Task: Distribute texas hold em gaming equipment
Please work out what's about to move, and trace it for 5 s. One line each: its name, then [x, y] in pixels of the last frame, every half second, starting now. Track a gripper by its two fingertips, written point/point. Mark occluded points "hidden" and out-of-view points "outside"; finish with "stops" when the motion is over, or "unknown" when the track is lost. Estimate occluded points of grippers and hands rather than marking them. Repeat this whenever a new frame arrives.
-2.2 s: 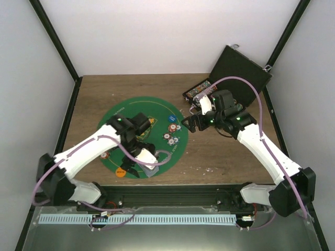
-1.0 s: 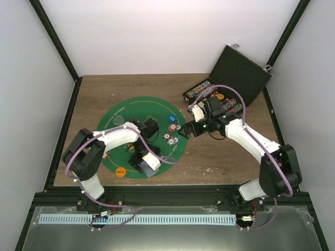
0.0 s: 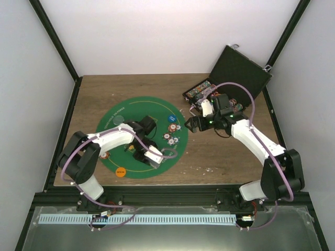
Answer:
deck of blue-backed cards: [154, 162] [151, 136] [146, 125] stops
blue-backed playing card: [154, 161] [151, 135] [146, 124] stops
robot's left gripper: [155, 156]/[149, 165] [146, 126]/[148, 136] [139, 123]/[143, 133] [140, 122]/[144, 131] [140, 120]/[144, 130] [138, 123]/[143, 136] [139, 124]/[144, 135] stops
robot's right gripper: [185, 125]/[199, 121] [176, 113]/[186, 109] [156, 111]/[160, 110] [146, 119]/[148, 119] [146, 122]/[146, 122] [145, 124]/[145, 124] [144, 123]/[145, 123] [145, 123]/[145, 123] [145, 122]/[147, 121] [147, 121]/[149, 120] [149, 120]/[150, 119]

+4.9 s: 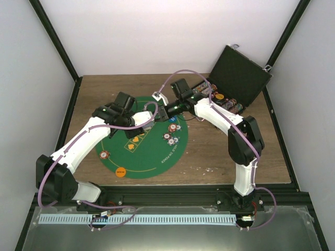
deck of blue-backed cards: [145, 125] [144, 126] [144, 126] [142, 127] [130, 127] [115, 124] [108, 123] [107, 122] [108, 121] [108, 120] [109, 118]
blue-backed playing card: [147, 123] [147, 124] [152, 119] [163, 108] [170, 109] [167, 123] [157, 139] [154, 137] [153, 131] [151, 135] [144, 140]
blue-backed playing card: hidden hidden hidden [142, 126] [130, 127] [115, 123] [108, 122] [107, 121] [108, 121] [108, 120] [109, 117]
robot's left gripper: [140, 125]/[143, 132] [140, 126]/[143, 134] [139, 126]/[142, 134] [137, 126]/[141, 134] [124, 131]/[130, 139] [103, 129]/[111, 135] [98, 129]/[107, 134] [100, 128]/[108, 133] [100, 128]/[109, 133] [100, 127]/[109, 132] [101, 124]/[110, 129]
robot's right gripper: [148, 120]/[150, 119] [150, 120]/[151, 120] [155, 116]/[155, 116] [171, 106]/[171, 106] [177, 108]/[177, 108] [172, 123]/[172, 123] [162, 139]/[162, 139] [164, 137]/[164, 137] [159, 127]/[159, 127] [157, 133]/[157, 133] [150, 138]/[150, 138]

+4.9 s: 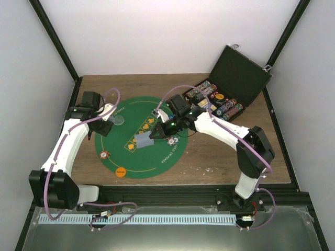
deck of blue-backed cards: [109, 118] [109, 117] [107, 120] [106, 121] [106, 121] [106, 120] [127, 128] [138, 134] stops
blue-backed playing card: [144, 140] [144, 141] [138, 149] [135, 166] [134, 172] stops
blue-backed playing card: [109, 117] [109, 116] [107, 119] [106, 121] [106, 121] [106, 120] [127, 128] [138, 133] stops
robot's left gripper: [101, 125]/[110, 129] [100, 123]/[109, 128] [98, 129]/[107, 133] [97, 128]/[106, 133] [97, 128]/[106, 133] [97, 128]/[106, 133] [120, 130]/[126, 138] [132, 134]/[136, 143] stops
robot's right gripper: [150, 138]/[150, 138] [150, 139]/[150, 139] [144, 140]/[144, 140] [140, 163]/[140, 163] [138, 167]/[138, 167] [134, 165]/[136, 157] [149, 118]/[157, 113] [142, 122]/[145, 122] [139, 126]/[142, 125] [136, 128]/[139, 127] [137, 129]/[140, 128]

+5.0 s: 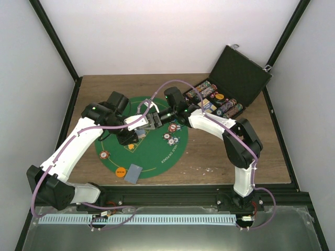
deck of blue-backed cards: [139, 132] [139, 132] [138, 134] [137, 135] [135, 135] [133, 133] [131, 130] stops
blue-backed playing card: [139, 131] [139, 131] [139, 132] [140, 133] [140, 133] [154, 119] [167, 106] stops
robot's left gripper: [133, 133]/[137, 141] [134, 133]/[137, 141] [133, 134]/[136, 141] [131, 136]/[135, 143] [128, 137]/[133, 144] [124, 135]/[129, 142] [124, 134]/[129, 140] [124, 134]/[129, 140] [123, 134]/[128, 140] [124, 133]/[129, 140] [126, 134]/[131, 140]
robot's right gripper: [137, 129]/[140, 128] [137, 129]/[140, 128] [138, 130]/[140, 129] [140, 130]/[142, 130] [142, 130]/[142, 130] [157, 108]/[157, 108] [171, 106]/[171, 106] [171, 106]/[171, 106] [170, 105]/[172, 102] [163, 95]/[174, 83] [140, 120]/[143, 113]

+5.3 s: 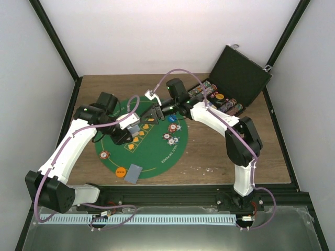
deck of blue-backed cards: [133, 130] [133, 129] [133, 128] [131, 128] [127, 129] [123, 127] [119, 123] [117, 122] [120, 123] [127, 127] [133, 131]
blue-backed playing card: [133, 129] [134, 128] [134, 126] [137, 123] [143, 119] [142, 130] [135, 162] [134, 174] stops
blue-backed playing card: hidden hidden hidden hidden hidden [123, 126] [119, 122] [117, 121] [120, 122] [126, 126] [133, 130]
robot's left gripper: [127, 134]/[132, 140] [128, 134]/[132, 140] [128, 132]/[132, 138] [127, 132]/[131, 138] [125, 133]/[129, 139] [113, 131]/[119, 135] [111, 130]/[117, 133] [111, 129]/[117, 133] [110, 129]/[117, 133] [111, 129]/[117, 133] [129, 133]/[132, 140]
robot's right gripper: [139, 122]/[141, 117] [134, 124]/[136, 121] [133, 123]/[135, 121] [136, 123]/[137, 122] [143, 119]/[143, 119] [149, 140]/[149, 140] [136, 167]/[136, 167] [138, 170]/[138, 170] [139, 171]/[139, 161] [138, 151]/[142, 132] [152, 109]/[159, 103]

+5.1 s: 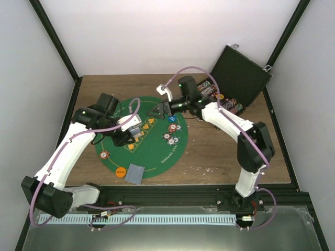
deck of blue-backed cards: [135, 132] [135, 131] [135, 130] [134, 131] [132, 131] stops
blue-backed playing card: [135, 131] [135, 130] [135, 129] [136, 129] [144, 115] [162, 100] [170, 103] [170, 107] stops
robot's left gripper: [130, 135]/[134, 141] [132, 134]/[135, 141] [131, 134]/[135, 140] [129, 134]/[133, 140] [128, 134]/[132, 140] [123, 131]/[127, 137] [122, 134]/[127, 139] [122, 133]/[127, 139] [123, 134]/[127, 139] [123, 134]/[128, 139] [125, 135]/[130, 141]
robot's right gripper: [146, 115]/[152, 111] [135, 125]/[138, 120] [134, 127]/[136, 123] [137, 125]/[138, 124] [143, 116]/[143, 116] [170, 90]/[170, 90] [173, 102]/[173, 102] [175, 105]/[175, 105] [172, 105]/[173, 103] [168, 100]/[179, 88] [142, 112]/[145, 106]

